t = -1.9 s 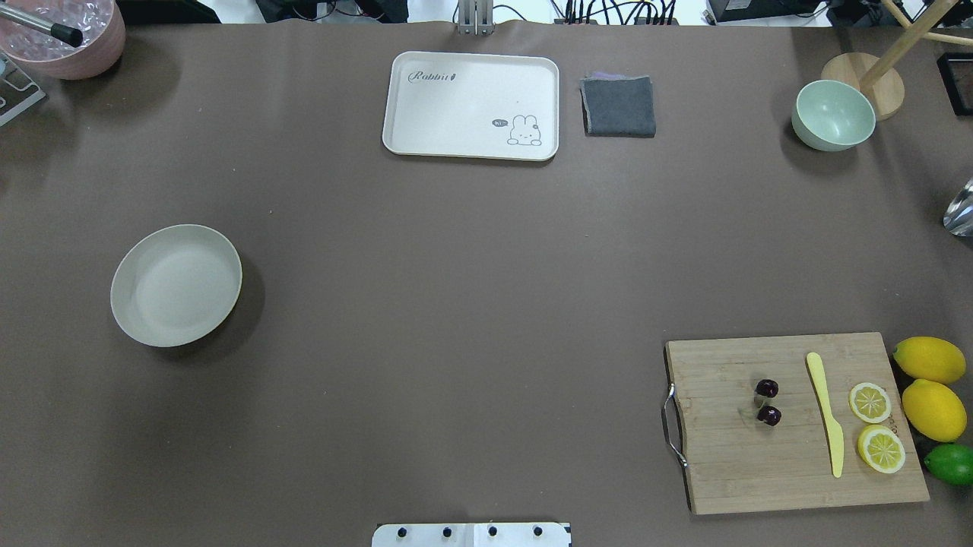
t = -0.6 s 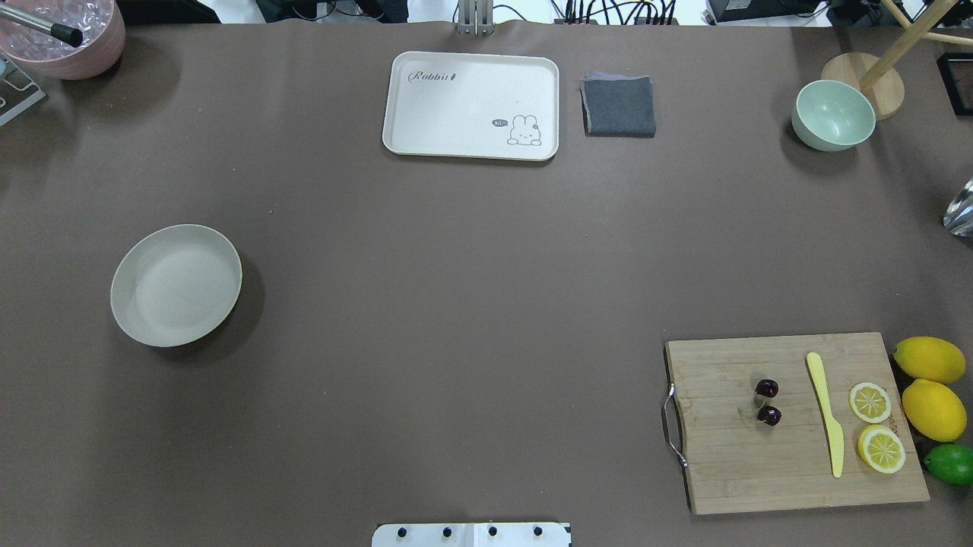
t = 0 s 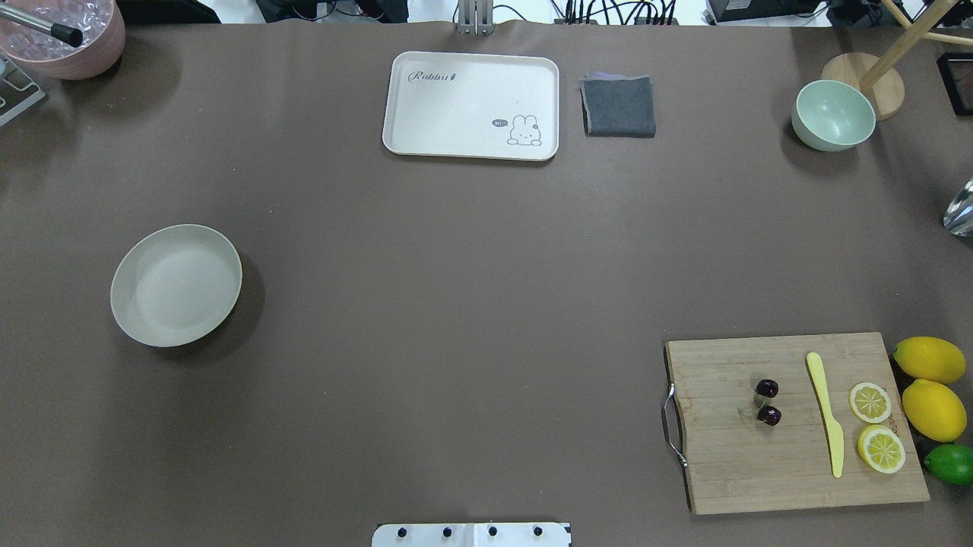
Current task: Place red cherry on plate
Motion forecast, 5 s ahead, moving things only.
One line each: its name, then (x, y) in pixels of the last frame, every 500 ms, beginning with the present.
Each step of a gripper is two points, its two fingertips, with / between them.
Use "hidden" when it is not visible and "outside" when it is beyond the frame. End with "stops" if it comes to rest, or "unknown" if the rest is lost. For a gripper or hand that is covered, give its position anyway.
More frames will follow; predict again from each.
round cream plate: (176, 284) (176, 284) (176, 284) (176, 284) (180, 291) (210, 284) (321, 267) (436, 270) (488, 297) stops
robot's left gripper: outside outside (39, 234)/(80, 250) (95, 266)/(133, 280) (124, 279)/(135, 283) (152, 265)/(155, 266) (248, 247)/(250, 247) (377, 269)/(379, 268) (426, 294)/(431, 293) (384, 266)/(425, 258) (196, 169)/(253, 162)

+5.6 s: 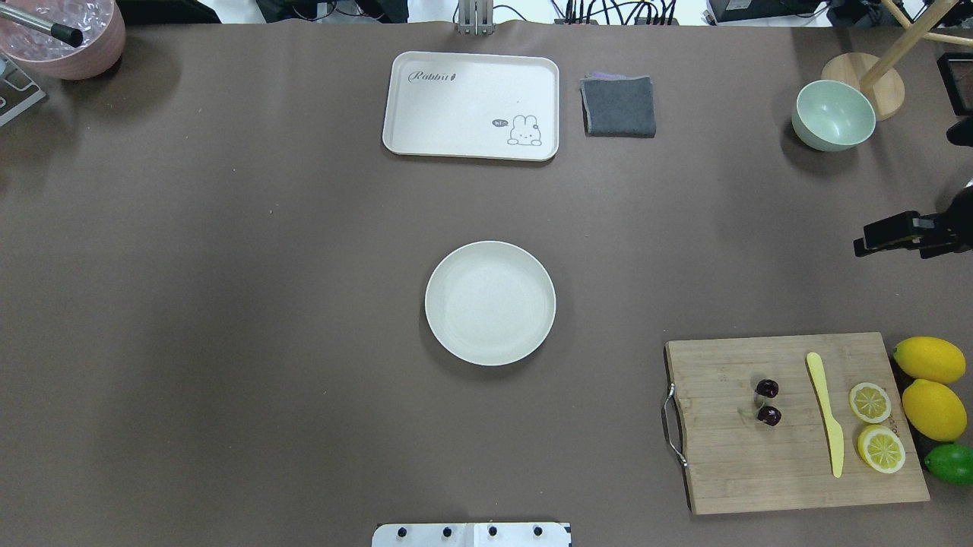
pair of dark red cherries: (766, 403) (766, 403) (766, 403) (766, 403) (766, 403) (767, 402) (769, 395) (768, 391) (728, 374) (606, 329) (510, 300)
robot's right gripper: (856, 251)/(918, 252) (778, 304)/(841, 305) (743, 347)/(805, 355) (758, 360)/(805, 373) (757, 372)/(797, 386) (751, 386)/(788, 399) (767, 379)/(782, 384) (767, 374)/(783, 379) (733, 359)/(748, 365) (613, 316)/(629, 322) (514, 282)/(529, 288)

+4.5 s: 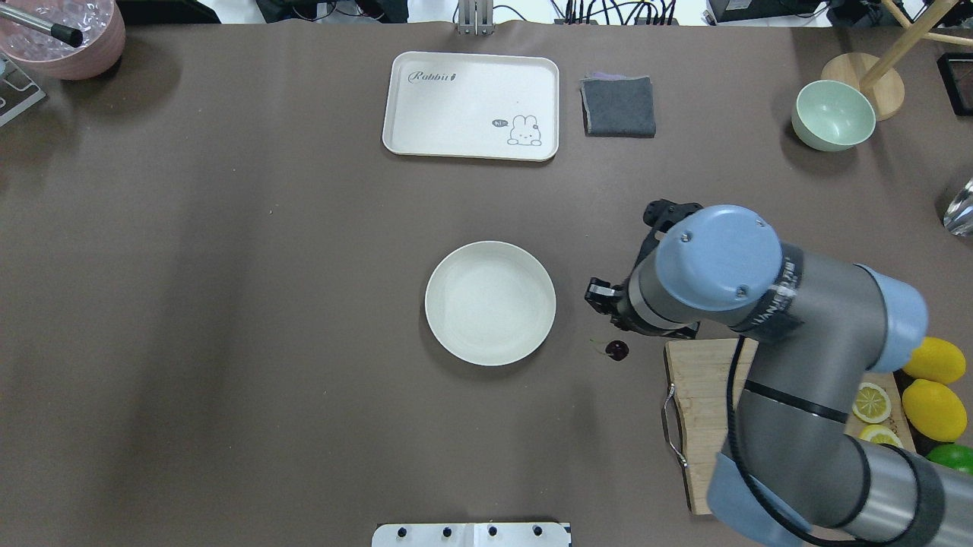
pair of dark red cherries: (613, 331) (516, 302) (514, 317) (526, 321) stops
robot's right gripper: (621, 318)/(637, 324) (519, 283)/(534, 290) (488, 267)/(526, 283) (555, 239)/(617, 258) (687, 198)/(754, 205) (861, 186)/(932, 182) outside outside outside outside outside

